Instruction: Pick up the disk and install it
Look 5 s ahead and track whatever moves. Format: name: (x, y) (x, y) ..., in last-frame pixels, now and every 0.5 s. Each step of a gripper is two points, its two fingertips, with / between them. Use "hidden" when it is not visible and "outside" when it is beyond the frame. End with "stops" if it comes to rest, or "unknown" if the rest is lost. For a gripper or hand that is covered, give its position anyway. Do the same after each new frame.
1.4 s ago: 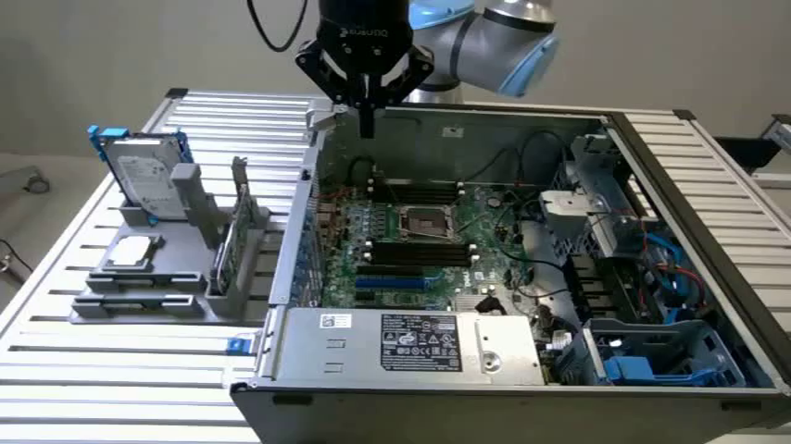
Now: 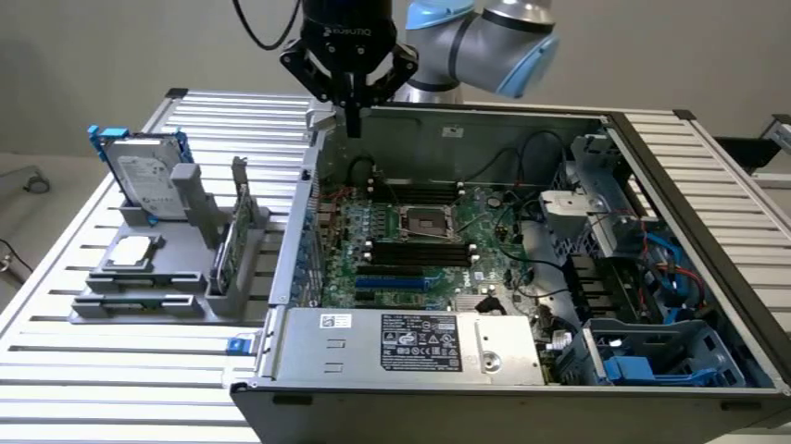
gripper: (357, 140)/(356, 139) (336, 137)/(336, 137) (317, 134)/(316, 134) (298, 133)/(298, 133) (280, 128)/(279, 128) (262, 122)/(262, 122) (245, 117)/(244, 117) (227, 114)/(227, 113) (209, 112)/(209, 112) (191, 112)/(191, 112) (173, 113)/(173, 113)

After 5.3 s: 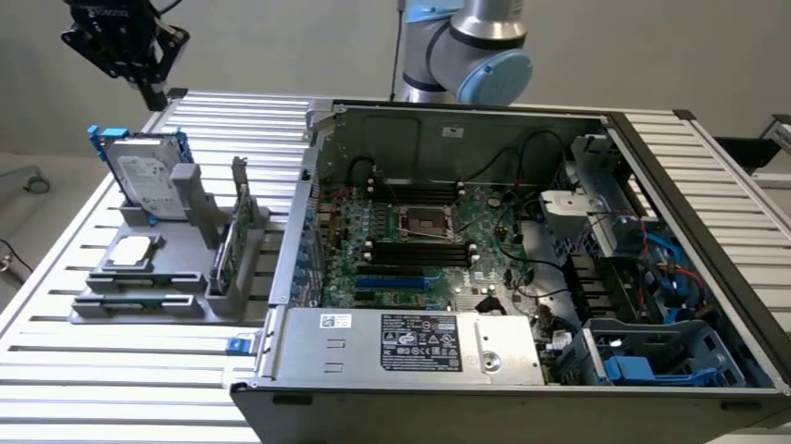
gripper: (162, 113)/(162, 113) (144, 113)/(143, 113) (126, 113)/(126, 113) (115, 113)/(114, 113) stops

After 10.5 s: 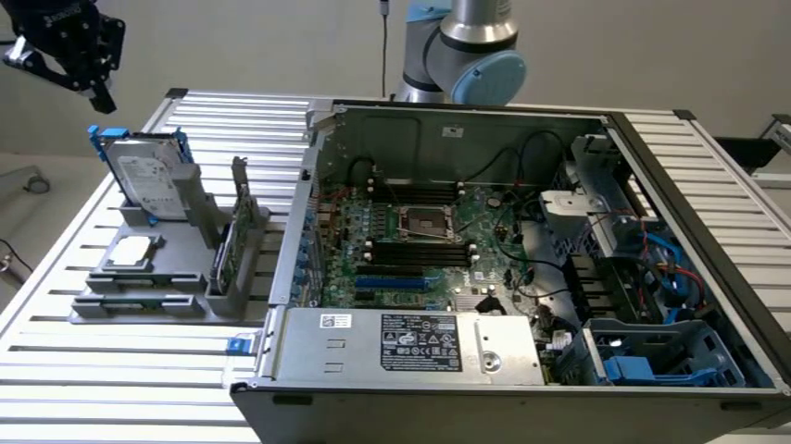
gripper: (110, 116)/(110, 116) (110, 116)/(110, 116) (110, 116)/(109, 117) (110, 116)/(109, 117) (110, 117)/(110, 117) (110, 117)/(110, 117) (110, 117)/(109, 118) (113, 114)/(108, 125) (117, 115)/(107, 134) (118, 120)/(107, 141) (120, 125)/(109, 146)

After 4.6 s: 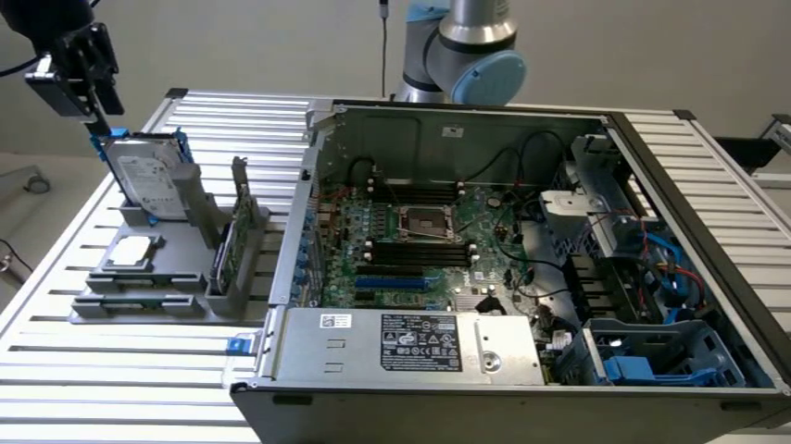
gripper: (118, 121)/(107, 142) (121, 127)/(110, 148) (124, 132)/(113, 153) (127, 138)/(116, 159) (130, 143)/(119, 164) (133, 148)/(122, 169) (136, 153)/(125, 174) stops

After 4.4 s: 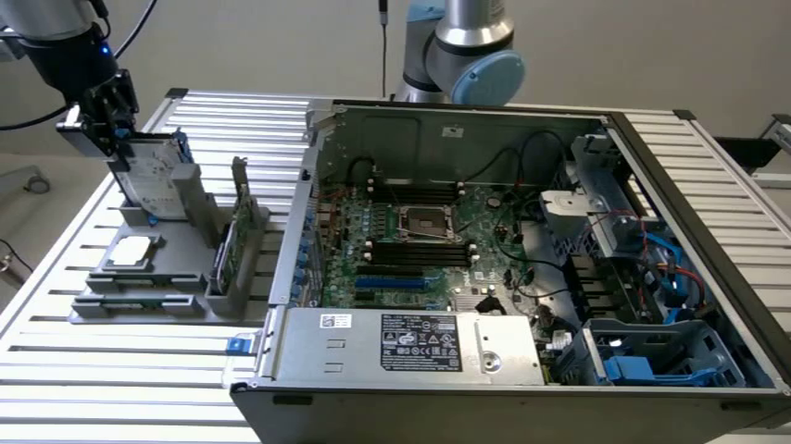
hard disk in blue caddy: (148, 176) (148, 176) (148, 176) (147, 176) (147, 176) (147, 177) (147, 177) (146, 176) (144, 172) (141, 164) (135, 149)
gripper: (137, 153)/(126, 174) (136, 158)/(129, 171) (135, 158)/(129, 171) (134, 161)/(128, 172) (133, 163)/(127, 175) (132, 164)/(126, 175) (132, 164)/(126, 175) (132, 164)/(126, 175) (131, 162)/(125, 173) (125, 150)/(118, 161) (118, 136)/(110, 147)

